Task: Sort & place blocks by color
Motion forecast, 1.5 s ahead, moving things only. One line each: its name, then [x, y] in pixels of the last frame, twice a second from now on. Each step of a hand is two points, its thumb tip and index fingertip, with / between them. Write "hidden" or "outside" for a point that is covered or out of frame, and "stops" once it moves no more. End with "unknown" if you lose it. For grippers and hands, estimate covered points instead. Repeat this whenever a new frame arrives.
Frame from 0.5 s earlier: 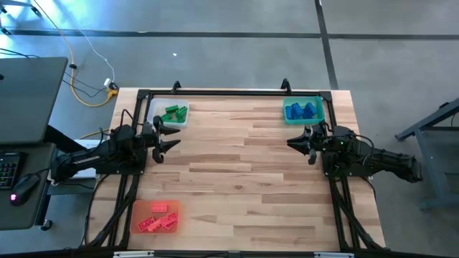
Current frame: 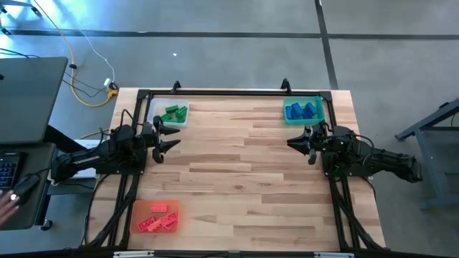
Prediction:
human hand: [1, 192]/[12, 191] [12, 186]/[22, 182] [19, 181]/[29, 176] [21, 181]/[29, 176]

